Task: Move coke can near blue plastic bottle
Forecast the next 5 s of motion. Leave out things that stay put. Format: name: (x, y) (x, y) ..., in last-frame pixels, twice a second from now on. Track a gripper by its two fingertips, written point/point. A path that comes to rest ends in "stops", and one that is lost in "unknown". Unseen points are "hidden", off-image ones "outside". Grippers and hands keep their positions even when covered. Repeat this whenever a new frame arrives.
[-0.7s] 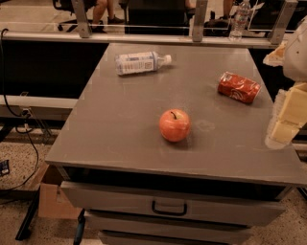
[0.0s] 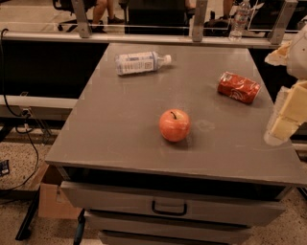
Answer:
red coke can: (239, 88) (239, 88) (239, 88) (239, 88) (239, 88) (239, 88) (239, 88) (238, 87) (237, 87) (222, 84) (199, 74)
white gripper with yellow fingers: (272, 141)/(267, 60) (275, 130)/(280, 58) (273, 121)/(284, 60) (268, 113)/(283, 63) (262, 109)/(283, 66) (257, 108)/(284, 69) (250, 106)/(277, 70) (242, 104)/(265, 73) (236, 100)/(249, 80) (224, 93)/(233, 77) (201, 81)/(210, 67)

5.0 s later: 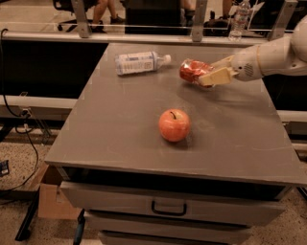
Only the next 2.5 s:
red coke can: (199, 74) (188, 73) (177, 73) (167, 73) (162, 75) (163, 77)
white gripper with yellow fingers: (201, 81)/(210, 67) (189, 80)/(199, 66) (178, 79)/(187, 66) (168, 78)/(178, 66) (163, 81)/(173, 67) (173, 84)/(193, 60)

